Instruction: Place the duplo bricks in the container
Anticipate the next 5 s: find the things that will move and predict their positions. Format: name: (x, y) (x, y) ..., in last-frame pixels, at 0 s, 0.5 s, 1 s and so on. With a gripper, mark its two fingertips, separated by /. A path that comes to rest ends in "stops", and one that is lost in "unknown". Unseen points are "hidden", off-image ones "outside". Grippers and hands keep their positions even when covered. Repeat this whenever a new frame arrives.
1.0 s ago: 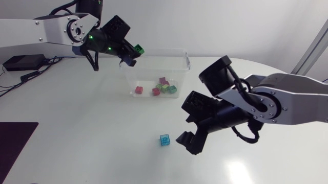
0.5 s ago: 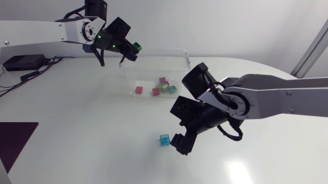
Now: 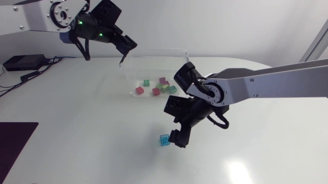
translucent blue duplo brick: (165, 140) (164, 140) (164, 140) (164, 141) (167, 107) (170, 73) (172, 54) (165, 81) (163, 93) stops
robot's left gripper: (123, 37)/(138, 51) (104, 48)/(120, 65) (92, 55)/(109, 75) (85, 60)/(102, 80) (77, 65)/(96, 86) (70, 78)/(91, 99) (60, 84)/(84, 105) (47, 92)/(74, 111) (37, 98)/(67, 115) (35, 103)/(66, 116) (34, 104)/(65, 116)
robot's right gripper: (169, 143)/(176, 123) (170, 152)/(172, 131) (168, 151)/(168, 134) (166, 146)/(166, 139) (172, 119)/(173, 112) (171, 71)/(175, 66) (173, 58)/(178, 54) (174, 55)/(190, 44) (208, 55)/(233, 43) (240, 64)/(271, 54) (264, 75)/(301, 67)

